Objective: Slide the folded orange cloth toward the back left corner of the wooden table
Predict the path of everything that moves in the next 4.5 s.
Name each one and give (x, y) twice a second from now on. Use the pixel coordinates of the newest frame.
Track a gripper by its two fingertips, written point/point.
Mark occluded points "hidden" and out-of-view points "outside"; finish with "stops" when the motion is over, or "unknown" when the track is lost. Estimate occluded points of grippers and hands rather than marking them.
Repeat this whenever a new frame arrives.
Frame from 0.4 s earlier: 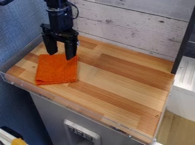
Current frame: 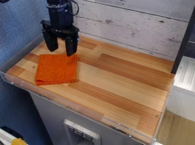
folded orange cloth: (57, 69) (57, 69) (57, 69) (57, 69) (57, 69) (57, 63) (56, 58) (56, 54) (58, 54) (58, 54)
black robot gripper: (53, 51)/(70, 56) (56, 54)/(67, 57) (60, 56)/(65, 57) (62, 62)/(65, 62) (64, 69)/(66, 69) (63, 64)/(66, 64) (63, 59)/(66, 59) (63, 55)/(66, 56) (71, 45)/(81, 48) (85, 32)/(102, 36)

